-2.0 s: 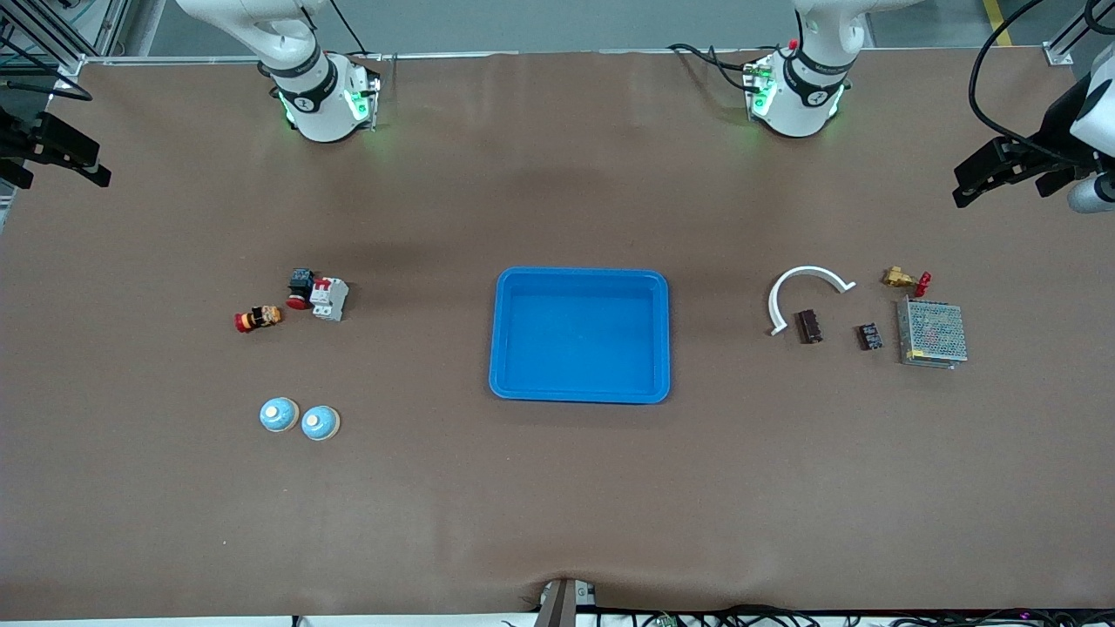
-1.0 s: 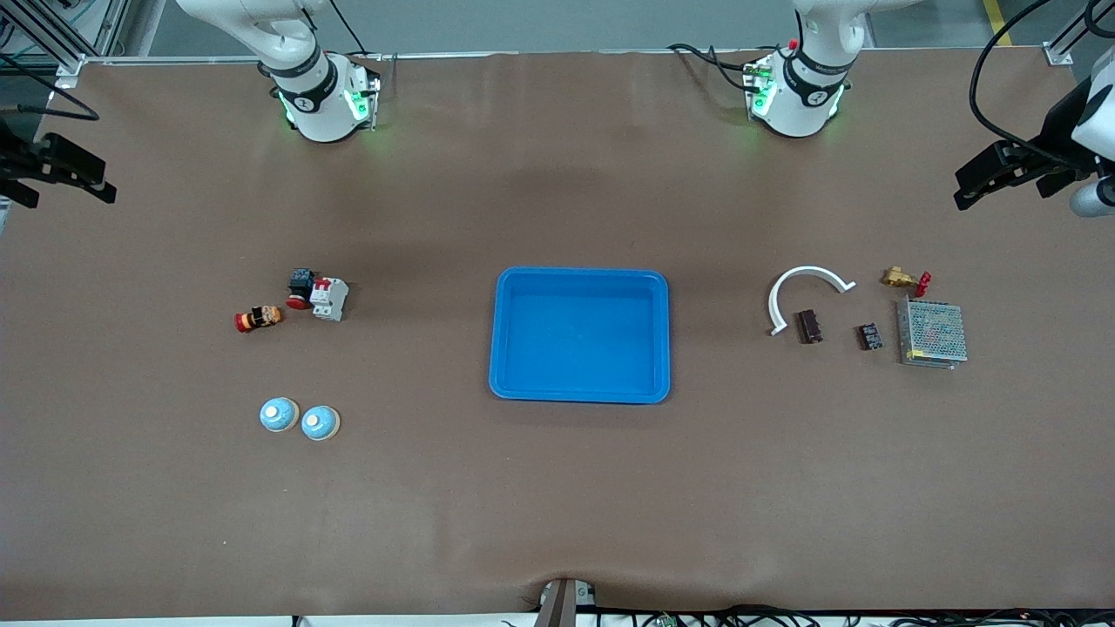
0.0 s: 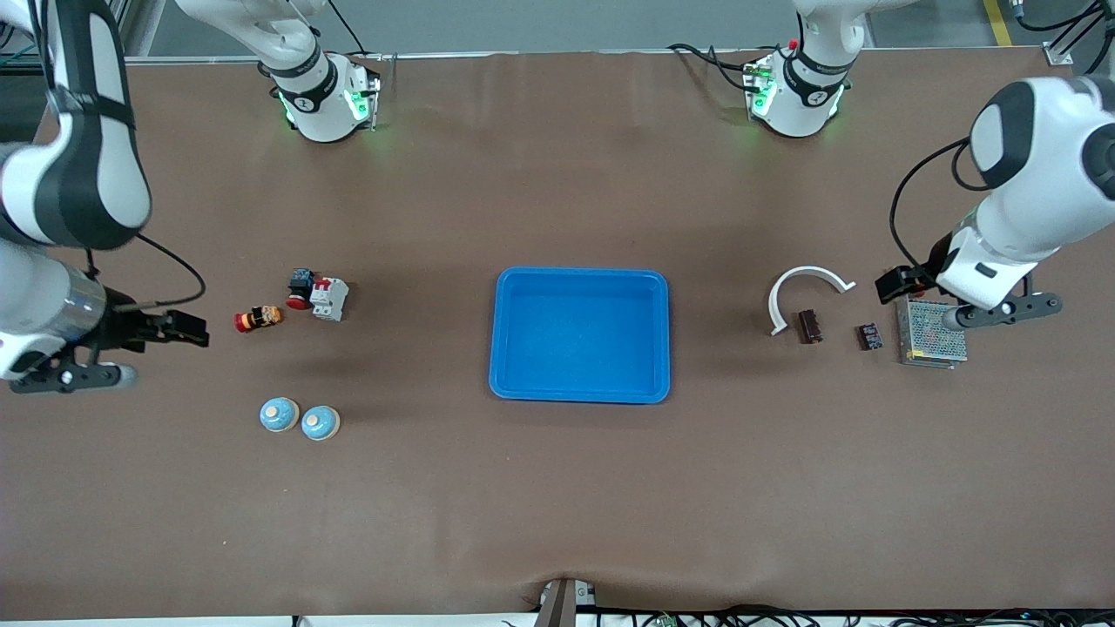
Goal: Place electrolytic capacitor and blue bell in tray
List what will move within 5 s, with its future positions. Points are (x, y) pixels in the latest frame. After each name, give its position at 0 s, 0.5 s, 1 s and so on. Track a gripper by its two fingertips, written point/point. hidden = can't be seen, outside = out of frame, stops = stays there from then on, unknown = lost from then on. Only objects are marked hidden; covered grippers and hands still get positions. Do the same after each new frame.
short black electrolytic capacitor: (869, 336) (869, 336) (869, 336) (869, 336) (869, 336) (872, 339) (869, 344) (837, 349) (733, 332) (652, 322) hidden
robot's left gripper: (885, 298)/(940, 288) (871, 318)/(913, 311) (862, 338)/(895, 333) (855, 337)/(883, 332) (855, 336)/(880, 331) (866, 336)/(881, 333) (871, 345)/(887, 341) (831, 350)/(848, 345) (721, 330)/(737, 323) (643, 319)/(658, 311) (631, 314)/(645, 305)
robot's right gripper: (144, 346)/(203, 340) (216, 399)/(267, 387) (230, 422)/(276, 397) (233, 438)/(269, 398) (231, 442)/(262, 400) (239, 441)/(268, 399) (245, 438)/(273, 396) (249, 434)/(277, 392) (256, 431)/(283, 391) stops

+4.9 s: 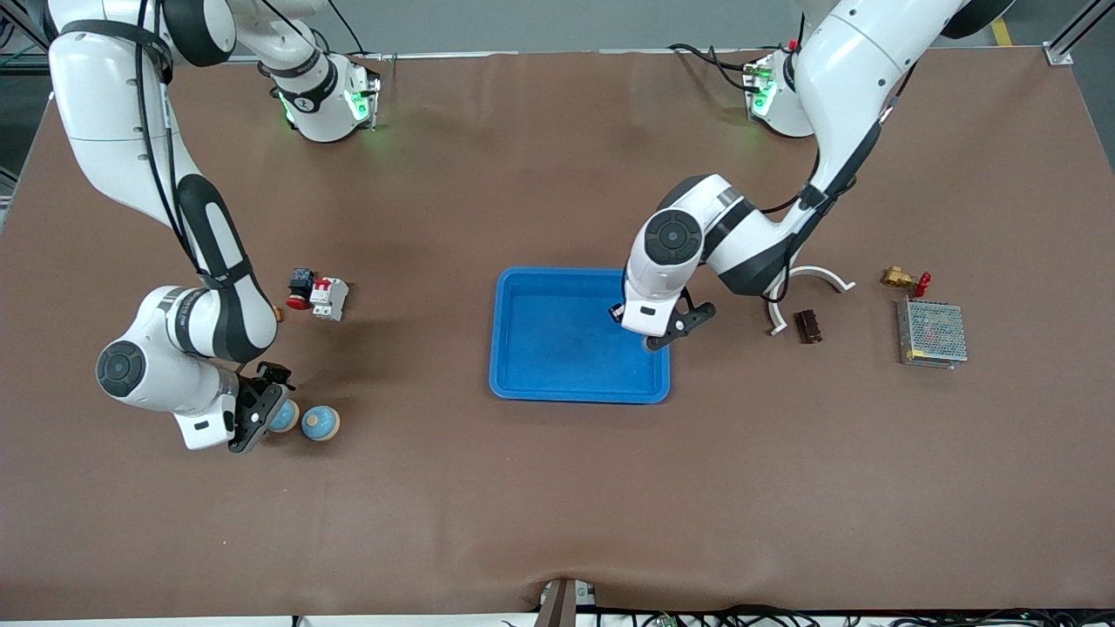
light blue bell: (281, 415) (281, 415) (281, 415) (282, 416) (284, 417) (301, 413) (317, 408) (360, 394) (437, 368) (510, 343) (527, 336)
robot's left gripper: (633, 315)/(647, 306) (630, 312)/(643, 303) (632, 313)/(645, 304) (623, 321)/(652, 301) (629, 332)/(666, 304) (673, 342)/(717, 316) (769, 349)/(820, 330) (826, 350)/(876, 333) (814, 335)/(858, 323) (803, 325)/(842, 316) (801, 325)/(833, 318)
robot's right gripper: (262, 429)/(289, 389) (264, 431)/(291, 391) (267, 429)/(291, 394) (270, 426)/(290, 398) (266, 432)/(287, 403) (259, 433)/(283, 406) (286, 419)/(316, 397) (338, 394)/(373, 380) (433, 358)/(470, 352) (492, 335)/(528, 332) (509, 328)/(544, 326)

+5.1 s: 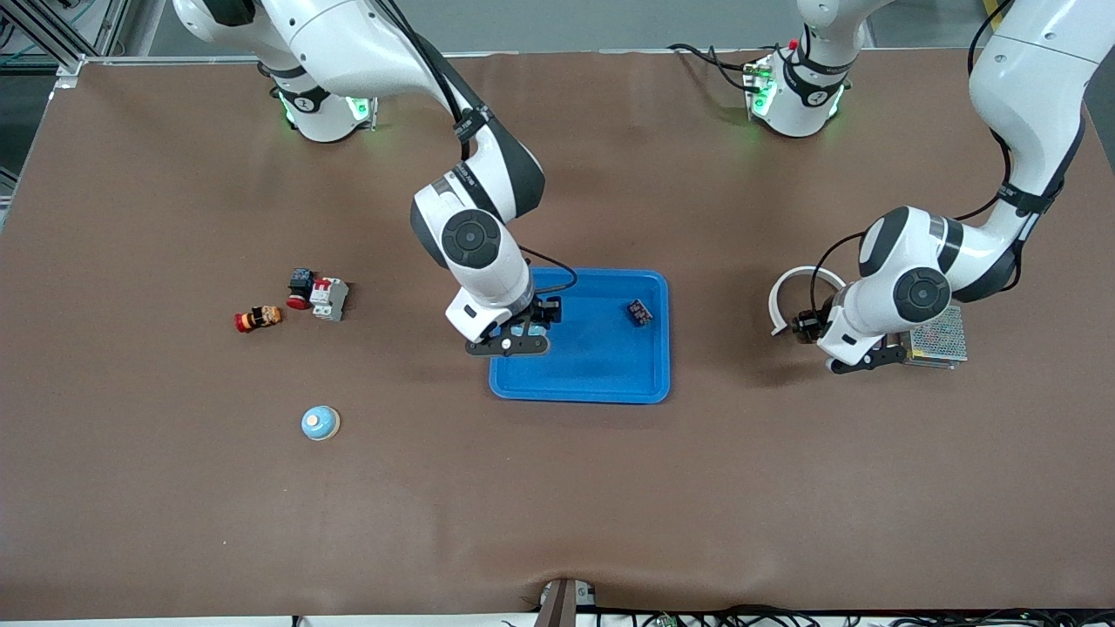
long dark brown electrolytic capacitor: (808, 326) (808, 326) (808, 326) (803, 330) (789, 341) (715, 340) (655, 350) (642, 356) stops
robot's left gripper: (801, 325)/(832, 318) (802, 324)/(826, 319) (800, 323)/(818, 319) (805, 329)/(821, 326) (800, 347)/(817, 342) (711, 338)/(726, 329) (651, 347)/(663, 335) (627, 357)/(636, 344) (628, 361)/(636, 348) (621, 371)/(642, 341) (621, 387)/(646, 349)
robot's right gripper: (512, 325)/(546, 323) (520, 334)/(553, 332) (520, 341)/(552, 340) (518, 345)/(550, 344) (512, 346)/(551, 345) (511, 348)/(556, 346) (498, 338)/(546, 335) (407, 366)/(458, 352) (316, 409)/(365, 381) (291, 442)/(334, 405) (289, 453)/(322, 410)

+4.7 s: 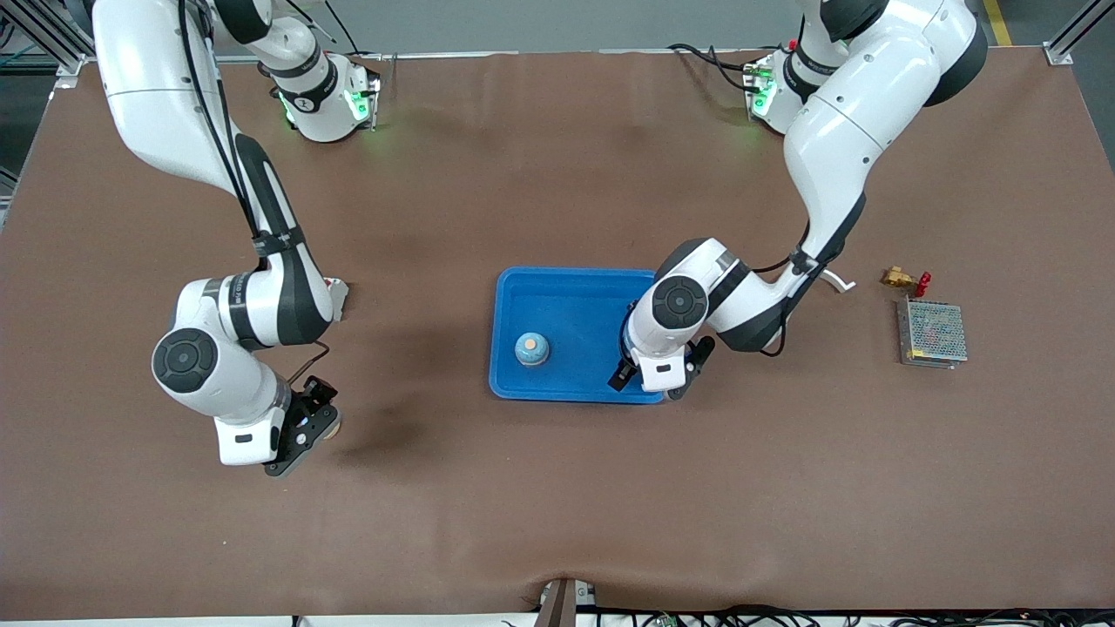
robot's left gripper: (619, 378)/(644, 342) (627, 390)/(654, 351) (663, 400)/(697, 363) (716, 402)/(760, 369) (774, 393)/(826, 367) (829, 373)/(889, 350) (873, 348)/(934, 327) (870, 339)/(932, 318) (877, 328)/(943, 309) (918, 278)/(992, 267) (946, 232)/(1021, 227)
robot's right gripper: (288, 451)/(327, 411) (291, 453)/(322, 409) (290, 445)/(319, 402) (297, 440)/(324, 398) (301, 439)/(329, 398) (303, 438)/(330, 398) (305, 440)/(333, 400) stops

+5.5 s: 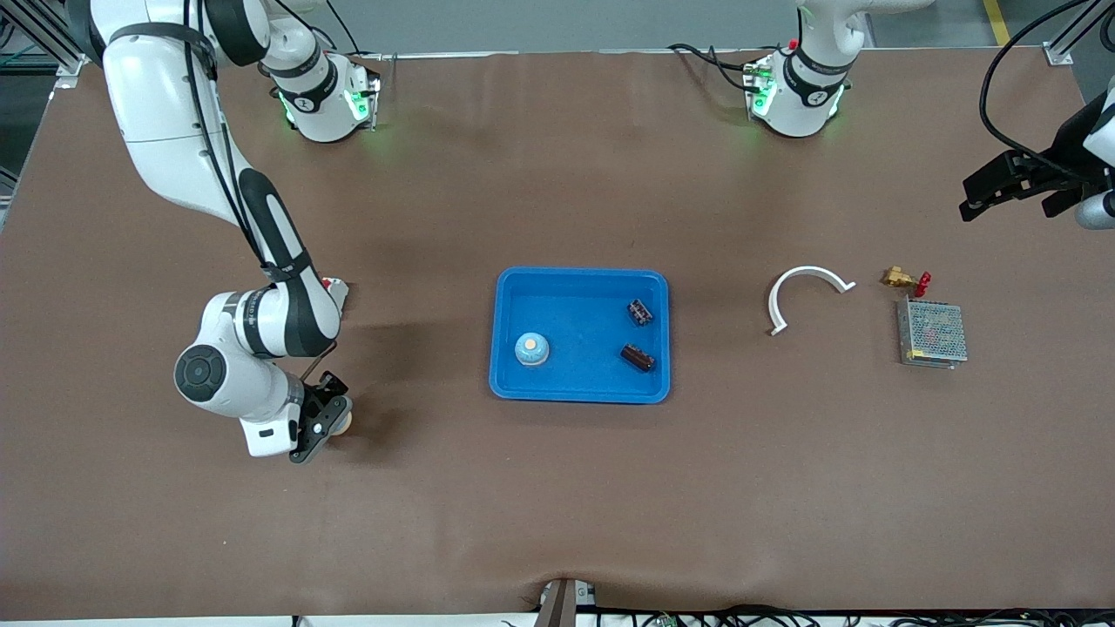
light blue bell: (333, 418) (386, 399) (438, 380) (491, 354) (537, 322) (555, 305) (559, 310) (557, 317) stops
robot's right gripper: (322, 431)/(343, 404) (342, 422)/(368, 399) (413, 393)/(445, 378) (474, 350)/(507, 342) (519, 314)/(553, 312) (541, 306)/(574, 305) (548, 311)/(580, 310) (541, 320)/(572, 319) (539, 321)/(570, 319) (534, 316)/(579, 314) (533, 307)/(577, 304)

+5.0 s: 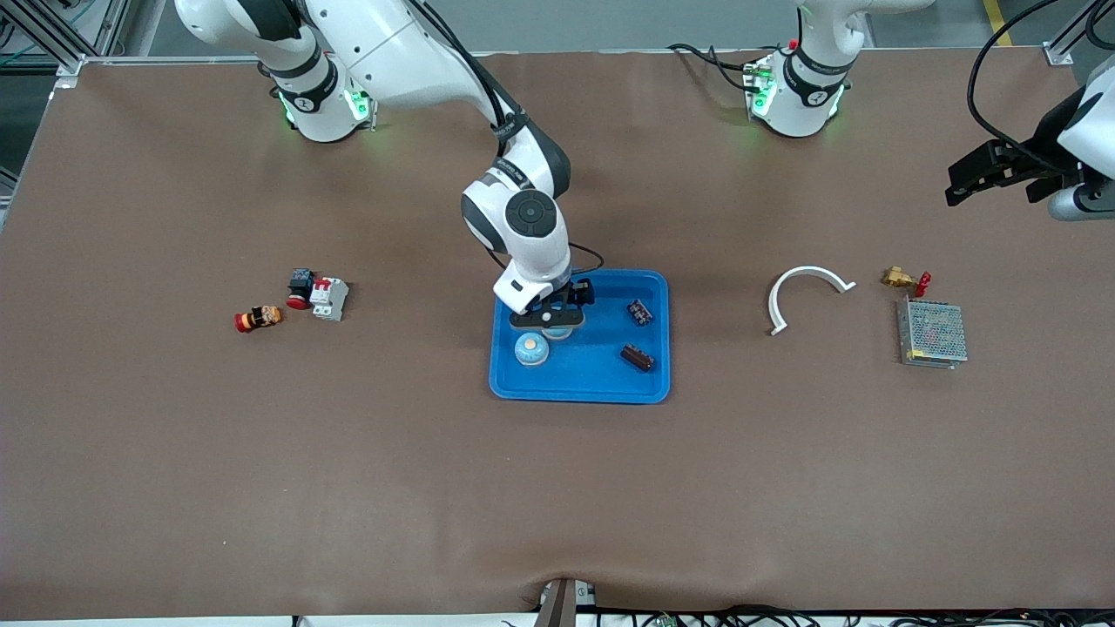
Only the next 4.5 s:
robot's right gripper: (533, 309)/(578, 307) (515, 267)/(566, 264) (451, 223)/(509, 218) (323, 191)/(387, 184) (187, 215)/(251, 209) (114, 222)/(177, 220) (85, 220)/(149, 220) (35, 203)/(105, 201) (47, 211)/(115, 209) (51, 212)/(120, 209)

